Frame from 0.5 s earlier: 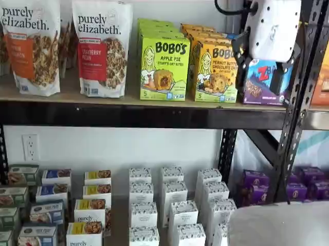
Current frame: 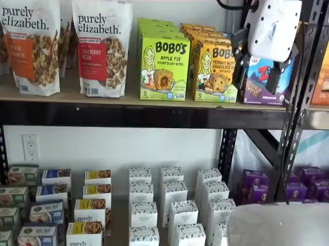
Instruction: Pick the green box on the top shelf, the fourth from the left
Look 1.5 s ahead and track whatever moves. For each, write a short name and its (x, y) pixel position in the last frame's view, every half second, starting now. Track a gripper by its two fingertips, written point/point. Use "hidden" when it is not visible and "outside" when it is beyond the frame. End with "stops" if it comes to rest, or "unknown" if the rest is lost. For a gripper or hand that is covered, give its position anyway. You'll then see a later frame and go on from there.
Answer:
white robot gripper with black fingers: (235, 88)/(271, 93) (228, 86)/(263, 91) (214, 81)/(248, 86) (192, 76)/(226, 81)

